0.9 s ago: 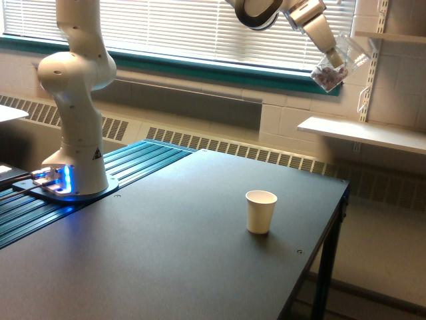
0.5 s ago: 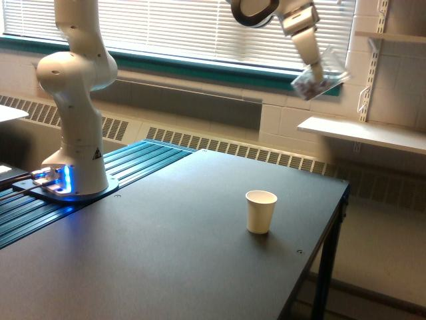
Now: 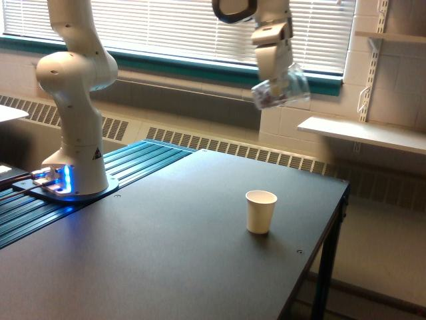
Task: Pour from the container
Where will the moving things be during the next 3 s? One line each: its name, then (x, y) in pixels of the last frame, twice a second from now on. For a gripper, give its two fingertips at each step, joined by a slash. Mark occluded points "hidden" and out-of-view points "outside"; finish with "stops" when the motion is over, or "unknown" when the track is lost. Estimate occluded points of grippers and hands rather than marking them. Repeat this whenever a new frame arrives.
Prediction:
clear plastic cup: (282, 88) (271, 110) (260, 133) (252, 151) (256, 152) stops
white paper cup: (260, 211) (260, 211) (260, 211) (260, 211) (260, 211) (266, 211) (270, 215)
wrapped candy: (265, 97) (257, 115) (248, 134) (243, 149) (250, 153) (257, 161) (292, 250)
wrapped candy: (276, 97) (265, 117) (254, 137) (247, 155) (256, 161) hidden hidden
gripper: (278, 91)/(278, 91) (256, 108)/(257, 107) (245, 133)/(247, 132) (245, 149)/(247, 148) (250, 147)/(252, 146) stops

